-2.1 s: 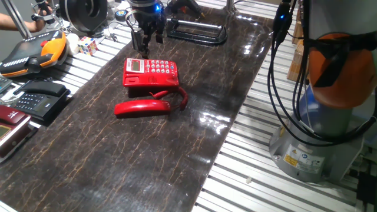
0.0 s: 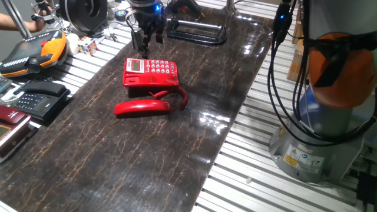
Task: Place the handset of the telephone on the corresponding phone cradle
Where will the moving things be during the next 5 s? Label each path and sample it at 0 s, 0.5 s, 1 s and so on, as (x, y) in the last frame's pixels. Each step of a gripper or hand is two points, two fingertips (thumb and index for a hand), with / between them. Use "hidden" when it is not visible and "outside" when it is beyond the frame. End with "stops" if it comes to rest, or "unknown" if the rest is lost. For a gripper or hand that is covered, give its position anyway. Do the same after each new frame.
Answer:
black robot gripper: (145, 58)/(160, 42) (145, 58)/(160, 42) (145, 58)/(160, 42) (149, 57)/(157, 46) (153, 56)/(155, 48) stops
human hand: (45, 12)/(50, 8) (45, 12)/(50, 8) (45, 12)/(50, 8) (45, 12)/(50, 8) (45, 12)/(50, 8) (45, 12)/(50, 8) (45, 12)/(50, 8) (44, 11)/(49, 7) (38, 8)/(43, 4) (32, 5)/(37, 2) outside

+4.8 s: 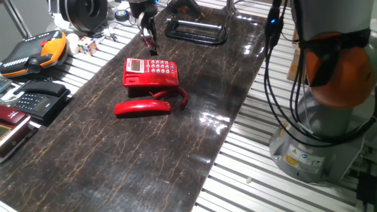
black robot gripper: (154, 55)/(156, 48) (154, 55)/(156, 48) (147, 64)/(148, 54) (140, 79)/(141, 67) (136, 95)/(138, 81) (136, 104)/(139, 91) (137, 109)/(140, 96) (138, 111)/(141, 98) (140, 113)/(142, 101) stops
human hand: outside outside outside (22, 2)/(27, 0) (24, 6)/(29, 2) (26, 8)/(30, 3) (27, 10)/(31, 5) stops

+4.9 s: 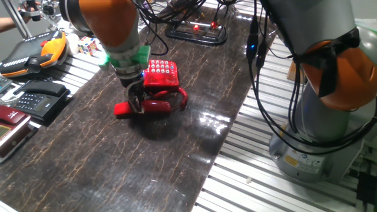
red telephone handset: (142, 107) (141, 100) (144, 82) (146, 78) (147, 73) (149, 72) (150, 76) (150, 77) stops
black robot gripper: (140, 113)/(141, 104) (137, 107)/(140, 97) (141, 88)/(143, 79) (143, 83)/(145, 75) (145, 79)/(147, 71) (147, 77)/(148, 70) (148, 80)/(150, 73) (148, 81)/(150, 74) (148, 81)/(150, 71) (148, 78)/(150, 67) (146, 72)/(148, 63)
human hand: (29, 12)/(34, 8) (27, 8)/(31, 3) (24, 1)/(28, 0) (25, 2)/(30, 0) (27, 2)/(32, 0) (29, 3)/(34, 0) (29, 4)/(35, 1) (29, 4)/(35, 1) (29, 4)/(35, 1) (29, 2)/(34, 0) (26, 1)/(32, 0)

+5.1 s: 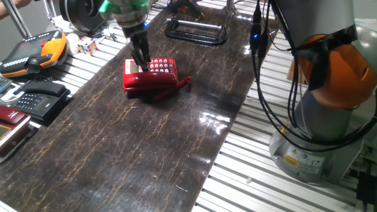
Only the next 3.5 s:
black robot gripper: (145, 71)/(148, 62) (144, 72)/(144, 62) (143, 75)/(144, 64) (144, 75)/(144, 65) (144, 74)/(144, 63) (144, 72)/(144, 61) (144, 68)/(144, 58) (144, 61)/(144, 51)

